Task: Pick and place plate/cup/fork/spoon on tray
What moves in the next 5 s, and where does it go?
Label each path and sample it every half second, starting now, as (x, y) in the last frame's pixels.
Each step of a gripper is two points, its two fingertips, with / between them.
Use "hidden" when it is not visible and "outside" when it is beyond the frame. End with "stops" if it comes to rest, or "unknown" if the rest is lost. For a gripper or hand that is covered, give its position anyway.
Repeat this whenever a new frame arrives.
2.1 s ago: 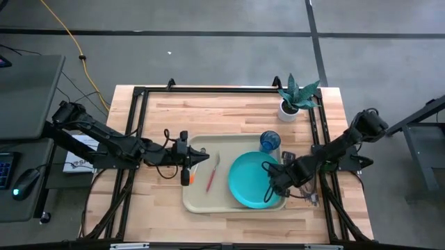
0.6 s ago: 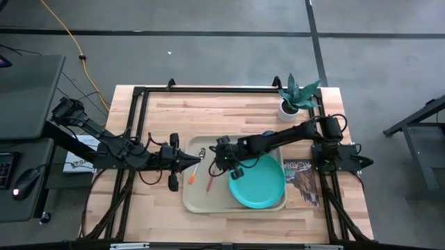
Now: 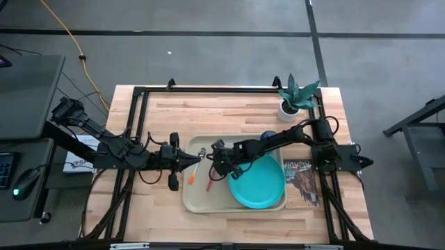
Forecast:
pink-handled fork: (213, 172) (214, 170) (211, 169) (219, 155) (227, 148) (228, 150) (228, 157) stops
robot's left gripper: (201, 159)/(201, 159) (201, 159)/(201, 159) (201, 159)/(201, 159) (198, 156)/(198, 156) (207, 159)/(207, 159) (205, 165)/(205, 165) (204, 160)/(204, 163) (211, 165)/(212, 168) (217, 172)/(217, 175) (217, 172)/(217, 175) (216, 176)/(216, 176)
robot's right gripper: (221, 165)/(216, 158) (221, 163)/(218, 160) (220, 163)/(220, 163) (229, 150)/(229, 150) (235, 145)/(235, 145) (235, 146)/(235, 146) (235, 149)/(235, 149) stops

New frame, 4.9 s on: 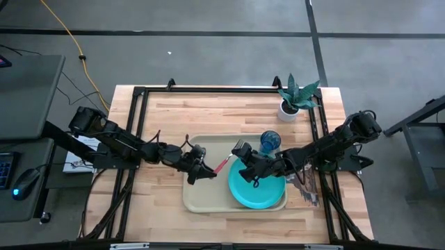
pink-handled fork: (227, 158) (226, 154) (224, 139) (213, 142) (212, 164) (211, 172) (209, 168) stops
robot's left gripper: (216, 175)/(216, 176) (217, 173)/(217, 173) (213, 151)/(213, 151) (199, 153)/(199, 153) (205, 185)/(205, 185) (204, 189)/(204, 189) (198, 182)/(198, 182) (198, 184)/(198, 184) (199, 186)/(199, 186) (199, 184)/(201, 185) (197, 179)/(198, 180)
robot's right gripper: (233, 151)/(233, 151) (232, 152)/(232, 151) (233, 154)/(231, 149) (243, 150)/(243, 142) (249, 149)/(250, 140) stops

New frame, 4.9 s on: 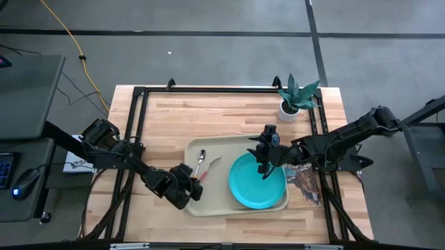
pink-handled fork: (207, 172) (206, 170) (205, 169) (204, 169) (204, 166) (206, 162) stops
robot's left gripper: (198, 180)/(200, 181) (198, 169)/(198, 169) (216, 162)/(216, 162) (216, 159)/(216, 159) (216, 159)/(216, 159) (211, 148)/(211, 148) (208, 150)/(208, 150) (212, 150)/(212, 150) (200, 145)/(200, 145) stops
robot's right gripper: (248, 148)/(249, 139) (247, 149)/(249, 139) (246, 149)/(248, 139) (246, 149)/(248, 139) (246, 149)/(248, 139) (246, 149)/(248, 139) (246, 149)/(248, 139) (250, 161)/(250, 154) (239, 170)/(239, 170) (231, 173)/(231, 173) (223, 174)/(223, 174)

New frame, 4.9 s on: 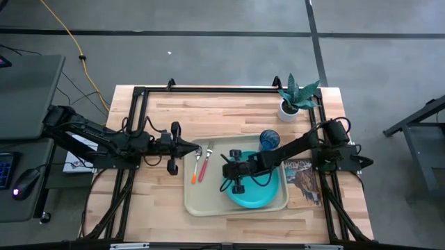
robot's left gripper: (199, 147)/(199, 147) (199, 147)/(199, 147) (199, 147)/(199, 147) (199, 147)/(199, 147) (199, 147)/(199, 147) (196, 146)/(196, 146) (182, 137)/(182, 137) (184, 132)/(184, 132) (179, 136)/(179, 136) (168, 146)/(168, 146) (172, 147)/(172, 147)
robot's right gripper: (226, 174)/(226, 174) (218, 169)/(218, 169) (228, 175)/(228, 175) (220, 173)/(220, 173) (208, 172)/(208, 172) (233, 168)/(233, 168) (259, 153)/(259, 153) (277, 145)/(277, 145) stops

